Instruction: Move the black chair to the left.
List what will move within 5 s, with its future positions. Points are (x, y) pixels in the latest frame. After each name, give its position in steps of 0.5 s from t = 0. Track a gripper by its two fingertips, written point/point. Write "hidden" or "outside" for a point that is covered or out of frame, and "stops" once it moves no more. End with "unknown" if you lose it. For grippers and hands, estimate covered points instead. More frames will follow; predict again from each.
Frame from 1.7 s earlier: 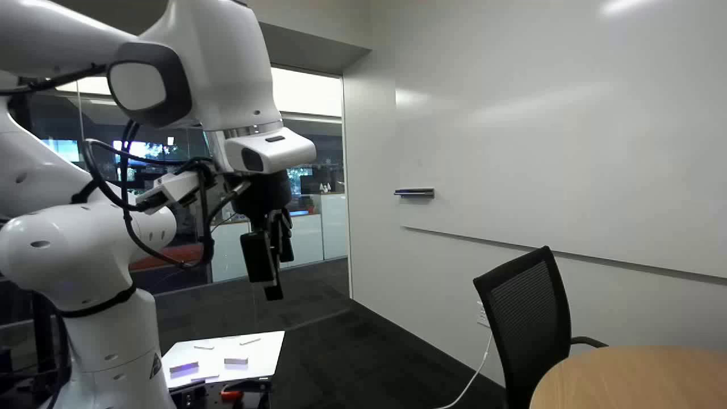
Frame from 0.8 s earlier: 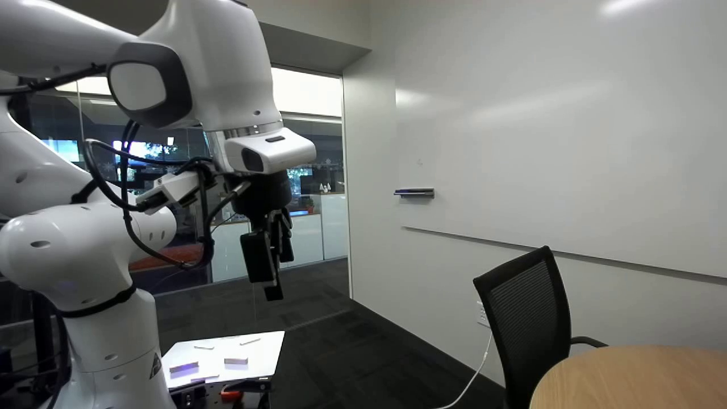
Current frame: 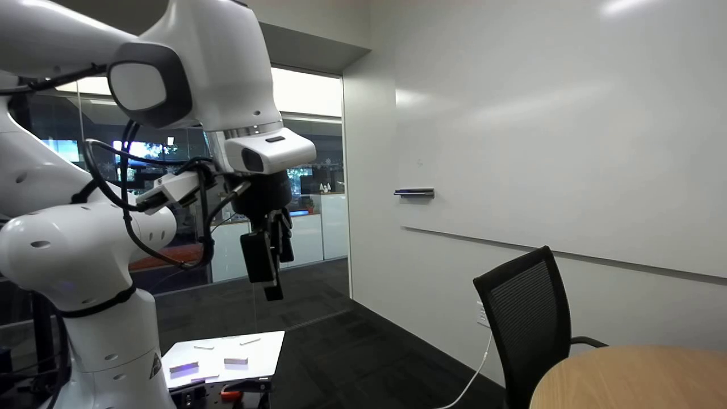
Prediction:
gripper: (278, 298)/(288, 263) (284, 291)/(292, 259) (329, 252)/(324, 232) (386, 221)/(369, 210) (425, 212)/(397, 204) (425, 214)/(398, 206) (435, 210)/(406, 204) (468, 198)/(434, 196) (480, 204)/(445, 202) (478, 218)/(444, 214) (472, 237)/(439, 232)

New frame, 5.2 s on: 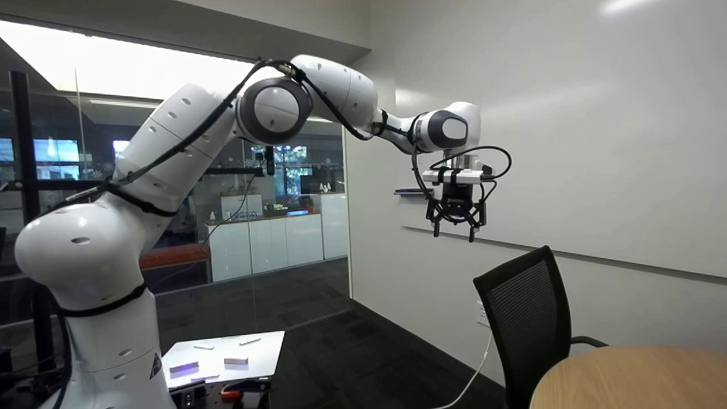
black mesh office chair: (543, 336) (543, 336) (543, 336) (543, 336) (543, 336) (543, 336) (543, 336) (540, 336) (527, 335) (504, 334) (484, 332)
gripper: (470, 243)/(438, 238) (476, 257)/(443, 254) (483, 269)/(449, 266) (486, 275)/(452, 272) (489, 281)/(454, 277) (484, 286)/(467, 284) (483, 285)/(473, 284) (482, 285)/(472, 284) (460, 280)/(451, 279) (432, 275)/(423, 274) (409, 271)/(401, 271)

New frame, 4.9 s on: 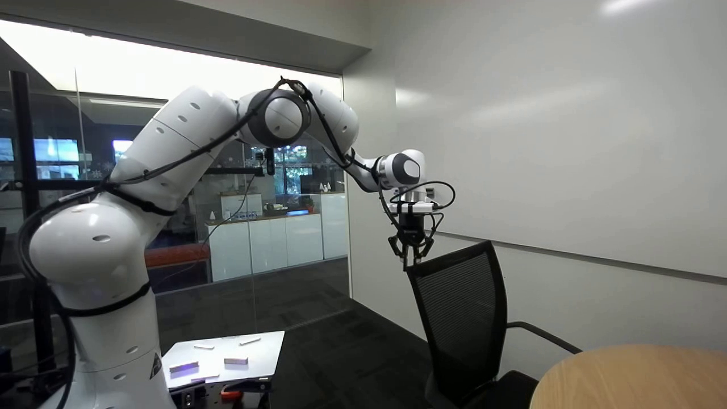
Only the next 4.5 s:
black mesh office chair: (490, 333) (470, 331) (444, 329) (431, 329) (418, 328) stops
gripper: (415, 272)/(407, 272) (393, 269)/(385, 269) (370, 266)/(362, 265) (351, 264)/(344, 263) (343, 263)/(335, 263) (341, 263)/(333, 263) (353, 230)/(332, 231) (389, 199)/(363, 201) (432, 175)/(402, 178) (470, 157)/(435, 162)

